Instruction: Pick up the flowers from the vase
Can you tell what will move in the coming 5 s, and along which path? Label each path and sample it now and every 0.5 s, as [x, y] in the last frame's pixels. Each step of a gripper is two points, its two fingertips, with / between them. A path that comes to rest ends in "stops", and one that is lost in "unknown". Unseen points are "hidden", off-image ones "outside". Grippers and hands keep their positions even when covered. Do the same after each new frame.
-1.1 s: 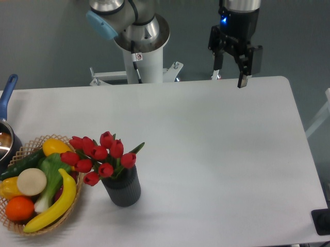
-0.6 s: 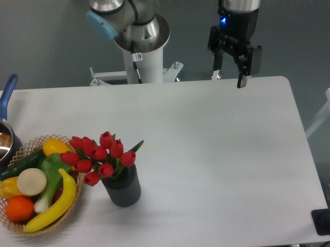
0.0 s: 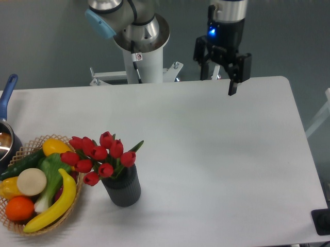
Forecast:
gripper: [234, 91]/[209, 76] [210, 108]/[182, 96] [178, 122]/[151, 105] [158, 135]/[133, 115] [148, 149]/[126, 129] [143, 159]/[120, 138] [134, 167]/[111, 145] [130, 168]/[108, 145] [127, 172]/[106, 149] [124, 177]/[104, 152] [122, 178]/[102, 154]

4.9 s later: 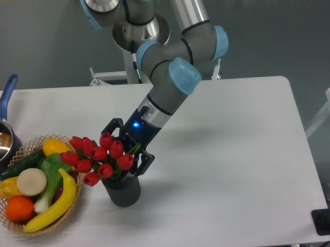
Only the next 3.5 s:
red tulip bouquet: [102, 160] [101, 163] [98, 161] [100, 155] [106, 148] [110, 143] [110, 136] [108, 131]
gripper: [122, 178]/[102, 154] [115, 176]/[104, 161] [114, 175]/[103, 162] [112, 171]/[102, 159] [117, 165]/[105, 152] [124, 162]/[110, 149] [117, 154]/[101, 140] [122, 148]/[105, 133]

